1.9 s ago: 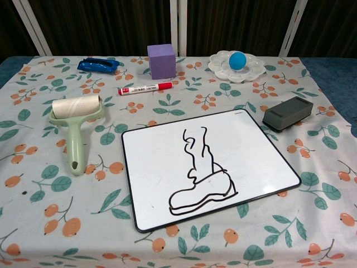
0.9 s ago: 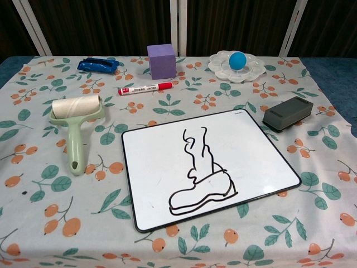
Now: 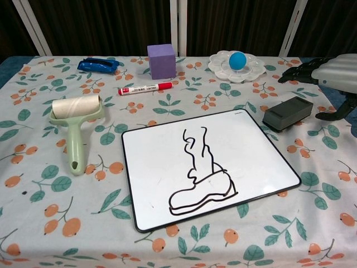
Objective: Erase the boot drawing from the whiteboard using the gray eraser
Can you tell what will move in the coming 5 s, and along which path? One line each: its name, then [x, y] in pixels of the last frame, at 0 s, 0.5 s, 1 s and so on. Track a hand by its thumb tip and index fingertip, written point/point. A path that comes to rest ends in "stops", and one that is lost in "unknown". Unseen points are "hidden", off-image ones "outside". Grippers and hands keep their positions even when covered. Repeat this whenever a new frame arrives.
gray eraser: [288, 114] [288, 114] [288, 114] [288, 114] [290, 115] [290, 116] [288, 110] [277, 106] [259, 158] [243, 180] [226, 184]
silver robot hand: [317, 116]/[279, 81] [306, 119]/[271, 88] [298, 122]/[265, 94] [295, 123]/[268, 102] [295, 123]/[273, 108] [294, 123]/[274, 110] [292, 117]/[272, 103] [283, 114]/[261, 98] [270, 168]/[240, 152] [255, 188]/[224, 174] [238, 192]/[208, 178]

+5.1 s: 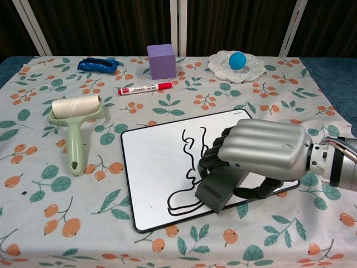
gray eraser: [223, 184] [189, 197] [157, 201] [153, 194] [181, 177] [227, 156] [223, 171] [213, 191] [237, 186] [212, 193] [162, 198]
silver robot hand: [235, 192]/[205, 178] [203, 203]/[172, 190] [172, 205]/[141, 192] [168, 198]/[138, 184] [193, 183]/[165, 169] [236, 164]/[210, 150] [234, 178]/[205, 164] [226, 197]/[196, 184] [250, 193]/[219, 180] [226, 200]/[195, 187] [177, 203]/[146, 189]

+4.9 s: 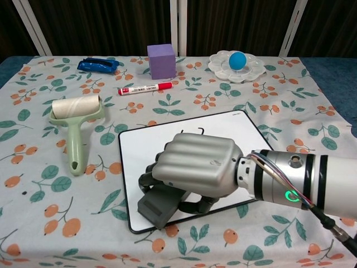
gray eraser: [165, 201] [151, 185] [155, 184] [187, 191] [185, 152] [182, 126] [191, 139] [220, 161] [238, 169] [199, 156] [199, 114]
silver robot hand: [180, 206]/[148, 193] [164, 190]/[135, 176] [169, 190]/[139, 176] [201, 197]/[170, 183] [194, 160]/[170, 143] [189, 134]/[170, 115] [198, 148]/[176, 129] [227, 171]/[202, 153] [246, 179]/[219, 161] [207, 164]/[183, 146] [206, 124]/[185, 103]

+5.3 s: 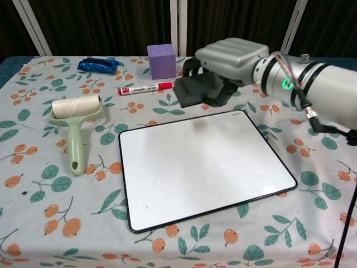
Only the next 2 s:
gray eraser: [200, 89] [277, 97] [304, 110] [307, 118] [307, 118]
silver robot hand: [205, 100]/[186, 76] [278, 108]/[262, 86] [307, 121]/[286, 93] [313, 128]/[282, 90] outside

